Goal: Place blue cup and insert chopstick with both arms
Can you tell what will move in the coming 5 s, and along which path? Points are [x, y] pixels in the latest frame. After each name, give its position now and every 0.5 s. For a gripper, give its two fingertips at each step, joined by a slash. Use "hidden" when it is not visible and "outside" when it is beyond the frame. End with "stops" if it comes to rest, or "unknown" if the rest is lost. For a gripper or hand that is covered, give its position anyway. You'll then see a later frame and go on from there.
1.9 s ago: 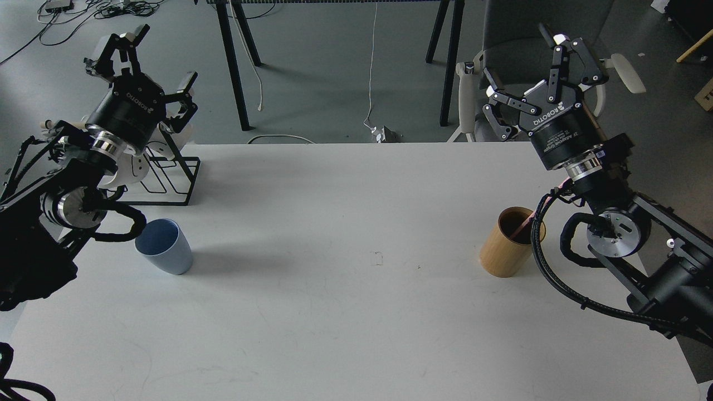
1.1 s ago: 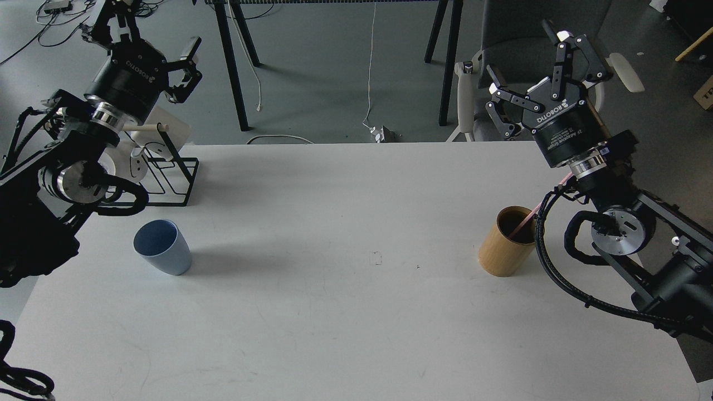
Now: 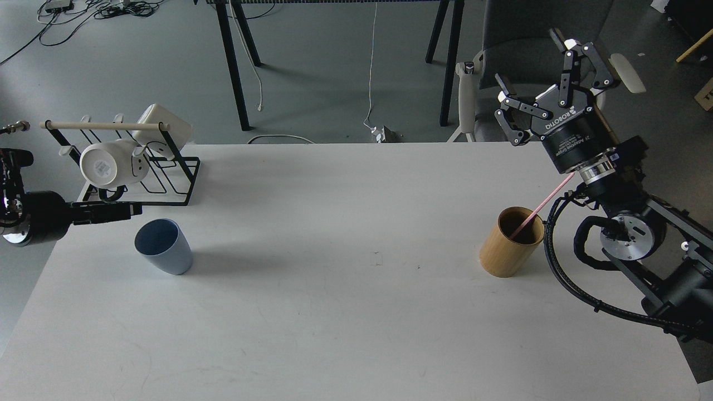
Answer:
blue cup: [165, 246] [161, 245] [158, 243] [260, 196] [347, 212] [367, 224] [372, 231] [366, 235] stops
robot's left gripper: [137, 214]/[98, 215] [148, 235]/[125, 235] [135, 232]/[134, 232] [232, 183]/[231, 183] [341, 197]/[340, 196] [365, 209]/[364, 209] [361, 212]/[358, 210] [354, 219]/[350, 216] [358, 216]/[335, 202] [327, 155]/[302, 165] [225, 31]/[251, 75]
robot's right gripper: [553, 28]/[502, 70] [558, 31]/[507, 73] [557, 37]/[507, 78] [606, 12]/[548, 52] [643, 0]/[582, 39] [645, 4]/[584, 42] [642, 10]/[582, 48] [639, 13]/[580, 50] [642, 16]/[582, 54] outside [624, 42]/[646, 55]

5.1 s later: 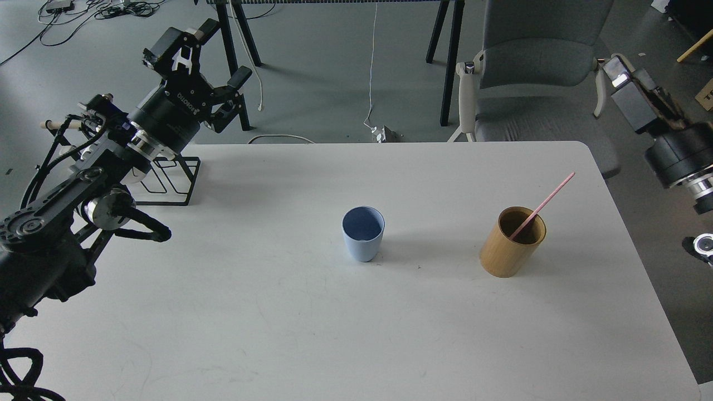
pink chopstick: [535, 213] [535, 213] [535, 213] [534, 211] [534, 208] [537, 203] [584, 124] [450, 113] [396, 151] [386, 177] [380, 201]
robot's left gripper: [218, 27]/[248, 72] [223, 50]/[254, 93] [224, 65]/[253, 106] [224, 67]/[253, 109] [221, 70]/[250, 111] [221, 74]/[250, 115] [213, 88]/[241, 127] [206, 101]/[232, 139] [204, 105]/[230, 143] [204, 110]/[230, 147] [202, 110]/[229, 148]
robot's right gripper: [604, 73]/[629, 81] [572, 154]/[598, 161] [531, 180]/[545, 185] [535, 184]/[543, 186] [539, 185]/[540, 185] [549, 175]/[549, 175] [607, 86]/[607, 86] [456, 75]/[456, 75] [394, 118]/[394, 118] [382, 140]/[382, 140] [366, 170]/[389, 155]

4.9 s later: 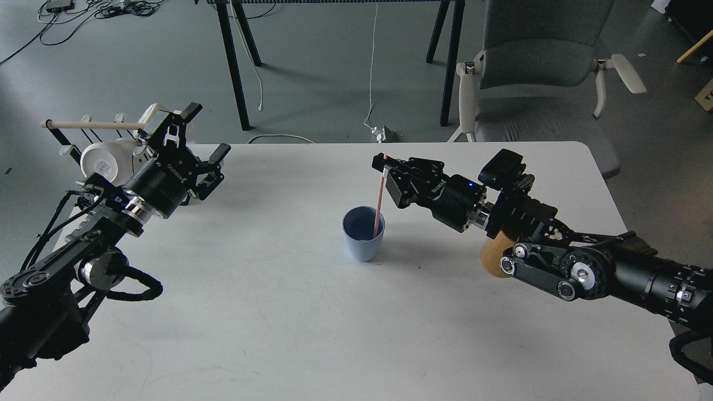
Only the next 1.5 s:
robot's left gripper: [202, 110]/[229, 148] [202, 109]/[228, 147] [202, 96]/[232, 134] [179, 71]/[214, 111]
robot's right gripper: [368, 166]/[386, 155] [368, 134]/[395, 125] outside/[505, 15] [520, 36]/[470, 88]

